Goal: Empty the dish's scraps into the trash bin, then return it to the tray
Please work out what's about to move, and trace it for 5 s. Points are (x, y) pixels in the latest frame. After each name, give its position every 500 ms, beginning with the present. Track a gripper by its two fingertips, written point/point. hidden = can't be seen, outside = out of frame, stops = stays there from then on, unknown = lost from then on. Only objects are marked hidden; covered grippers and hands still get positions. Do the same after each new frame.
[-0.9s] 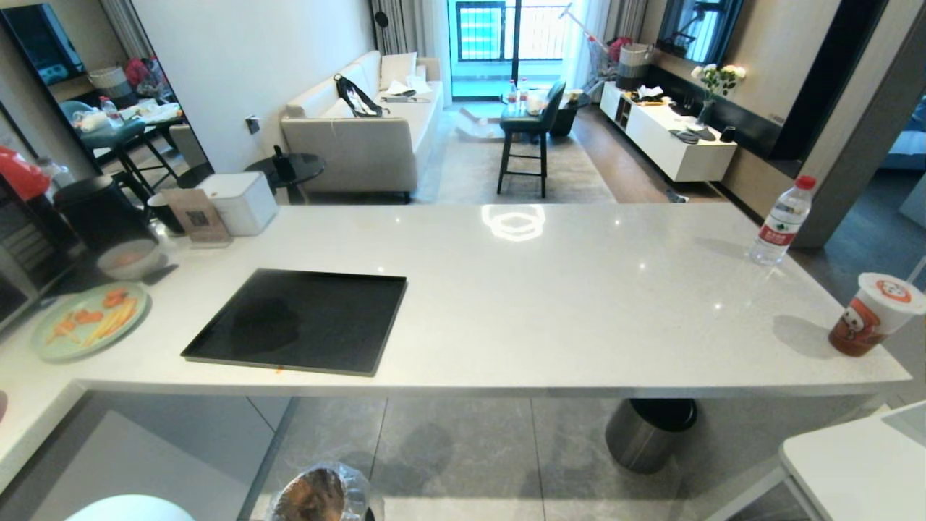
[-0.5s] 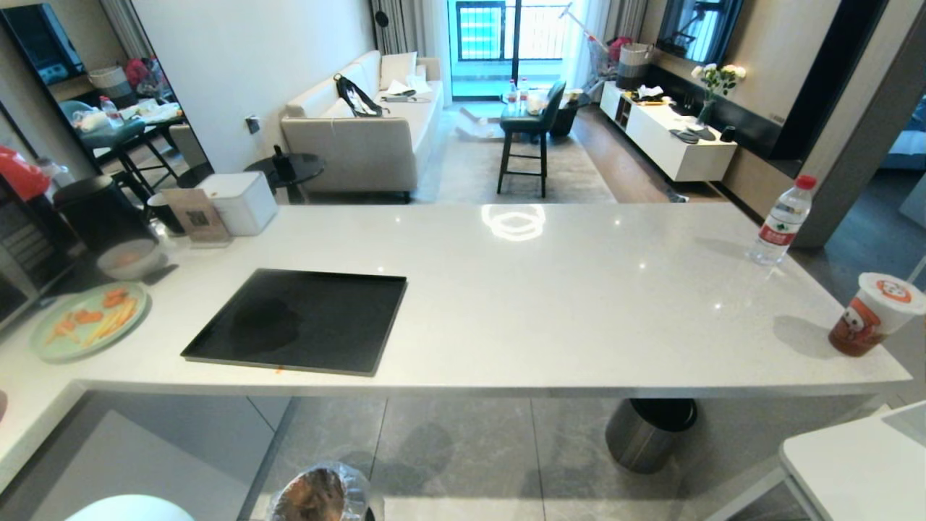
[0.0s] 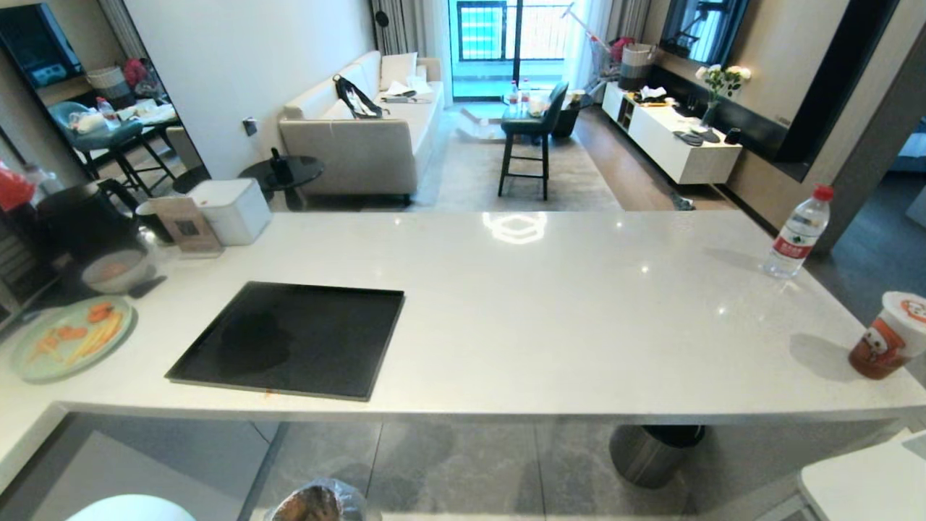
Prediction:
light blue bowl: (130, 514) (130, 514) (130, 514) (130, 514) (130, 514) (131, 510) (159, 448) (198, 378) (213, 367) (206, 395) (204, 408)
robot's left gripper: outside outside outside outside outside outside (101, 464)/(105, 464) (167, 351)/(170, 350) (184, 374)/(187, 373) (173, 407)/(176, 406) (173, 423)/(176, 422)

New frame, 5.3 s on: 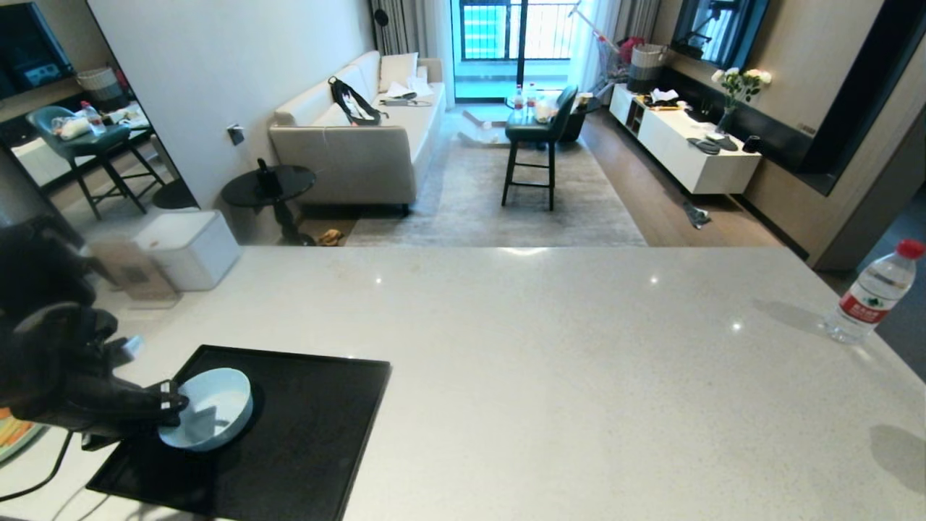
robot's left gripper: (173, 428)/(180, 425) (145, 434)/(193, 413) (93, 422)/(168, 392) (67, 450)/(118, 430) (65, 472)/(68, 471) (83, 505)/(86, 505) outside outside stops

